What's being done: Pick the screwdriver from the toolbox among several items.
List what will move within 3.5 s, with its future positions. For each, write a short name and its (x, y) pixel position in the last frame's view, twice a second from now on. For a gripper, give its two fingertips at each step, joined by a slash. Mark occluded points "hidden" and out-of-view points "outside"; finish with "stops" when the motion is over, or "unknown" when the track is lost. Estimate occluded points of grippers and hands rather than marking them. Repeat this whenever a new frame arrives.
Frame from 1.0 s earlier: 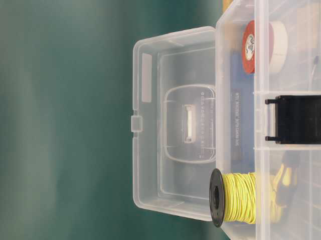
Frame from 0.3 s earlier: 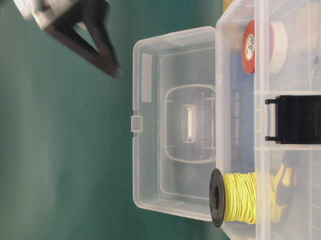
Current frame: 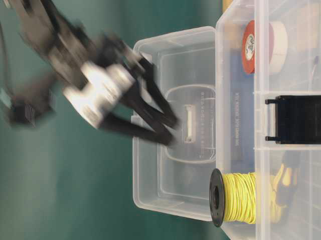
black and yellow screwdriver: (296, 141) (296, 141) (289, 134) (219, 118) (176, 113) hidden hidden hidden
robot gripper: (173, 143)/(178, 125) (256, 174)/(255, 155) (282, 181)/(278, 163) (206, 169)/(203, 150) (160, 170)/(157, 145) outside outside (150, 146)/(141, 127)

